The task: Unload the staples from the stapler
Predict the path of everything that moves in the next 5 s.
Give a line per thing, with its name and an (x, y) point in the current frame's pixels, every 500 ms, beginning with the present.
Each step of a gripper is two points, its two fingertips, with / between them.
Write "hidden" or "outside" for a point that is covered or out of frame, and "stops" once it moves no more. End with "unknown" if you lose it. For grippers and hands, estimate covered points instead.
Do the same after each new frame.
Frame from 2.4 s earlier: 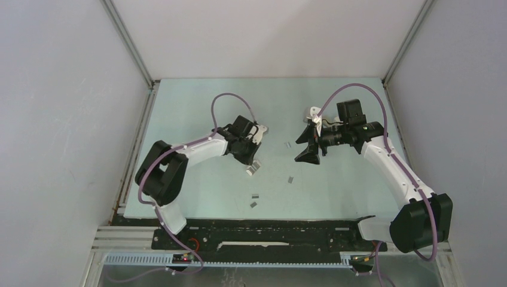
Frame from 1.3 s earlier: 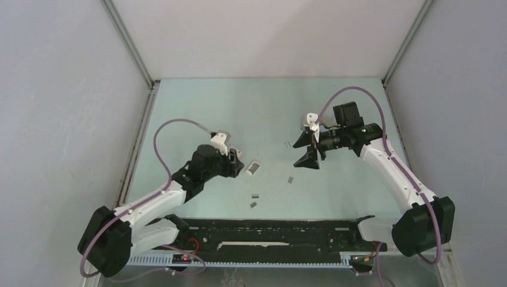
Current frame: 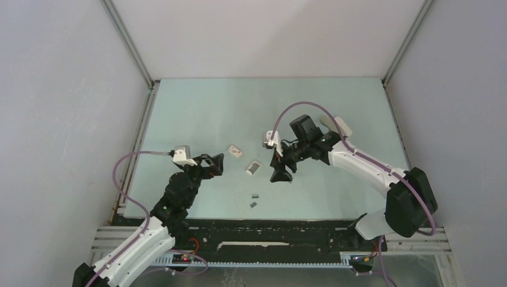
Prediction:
robot's left gripper: (202, 156)/(221, 154) (195, 158)/(215, 154) (193, 159)/(213, 155) (191, 159)/(211, 154) stops
robot's right gripper: (271, 180)/(271, 166) (265, 182)/(267, 169) (258, 189)/(259, 178) (253, 198)/(253, 188) (256, 198)/(256, 188) (261, 205)/(257, 194) (256, 215)/(248, 204) stops

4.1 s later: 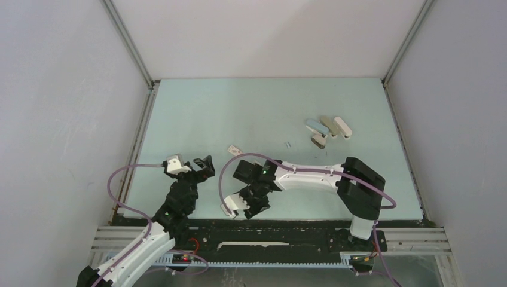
robot's right gripper: (256, 213)/(249, 203) (258, 214)/(250, 204) (256, 212)/(250, 202) (253, 209)/(249, 202) (254, 209)/(250, 203) (253, 209)/(250, 203) (253, 209)/(250, 204) (252, 207)/(251, 205) (252, 204)/(251, 203) (253, 196)/(252, 194) (253, 181)/(253, 180)

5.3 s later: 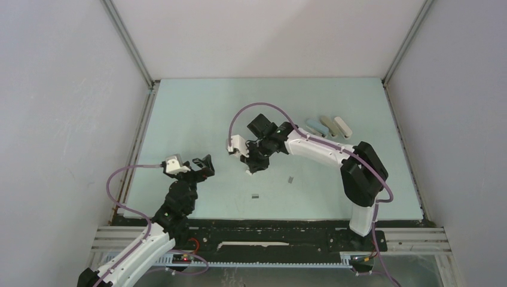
robot's right gripper: (252, 170)/(252, 168) (242, 159)/(242, 158) (248, 159)/(249, 158) (249, 160)/(250, 159) (249, 163)/(250, 162) stops

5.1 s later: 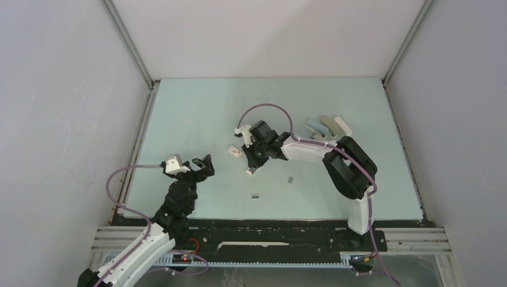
robot's left gripper: (188, 161)/(208, 155) (188, 161)/(208, 155) (188, 161)/(208, 155) (188, 161)/(208, 155) (188, 161)/(208, 155) (206, 160)/(224, 160) (232, 167)/(251, 170) (245, 167)/(261, 171) (247, 170)/(260, 174) (249, 171)/(256, 173) (248, 172)/(253, 174)
robot's right gripper: (250, 165)/(251, 164) (250, 166)/(251, 165) (251, 166)/(252, 165) (250, 167)/(253, 164) (248, 165)/(250, 162) (255, 153)/(258, 148) (269, 141)/(271, 138) stops

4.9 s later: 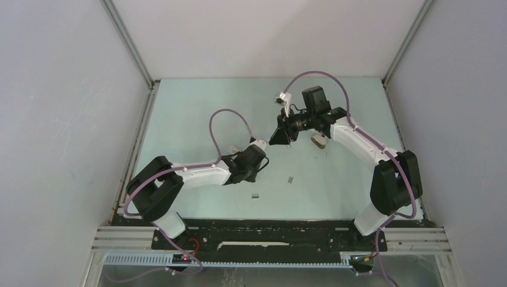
robot's left gripper: (248, 172)/(253, 174) (245, 174)/(249, 178) (243, 173)/(247, 177) (245, 171)/(249, 174) (250, 173)/(253, 177) (252, 171)/(257, 178) (246, 163)/(257, 174) (223, 163)/(243, 171) (229, 175)/(243, 176) (236, 180)/(244, 180) (238, 179)/(244, 179)
robot's right gripper: (270, 142)/(272, 138) (272, 140)/(274, 137) (273, 140)/(275, 137) (274, 140)/(275, 136) (275, 138)/(277, 135) (276, 137)/(278, 134) (277, 137)/(279, 133) (282, 161)/(282, 150) (288, 179)/(287, 166) (291, 159)/(295, 153) (288, 143)/(291, 141)

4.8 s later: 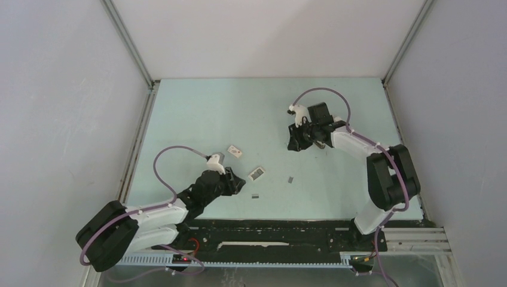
silver staple strip: (288, 145) (288, 145) (288, 145) (288, 145) (288, 145) (287, 148) (278, 151) (260, 164) (255, 167) stops
robot's left gripper: (238, 181)/(244, 180) (234, 177)/(241, 177) (228, 174)/(237, 174) (228, 174)/(237, 174) (228, 174)/(236, 174) (227, 174)/(235, 175) (225, 172)/(233, 172) (223, 173)/(231, 173) stops
robot's right gripper: (289, 148)/(292, 146) (288, 142)/(291, 141) (289, 144)/(291, 142) (289, 144)/(290, 143) (290, 144)/(290, 144) (288, 147)/(288, 147) (280, 149)/(280, 149) (261, 165)/(261, 165) (257, 167)/(257, 167) stops

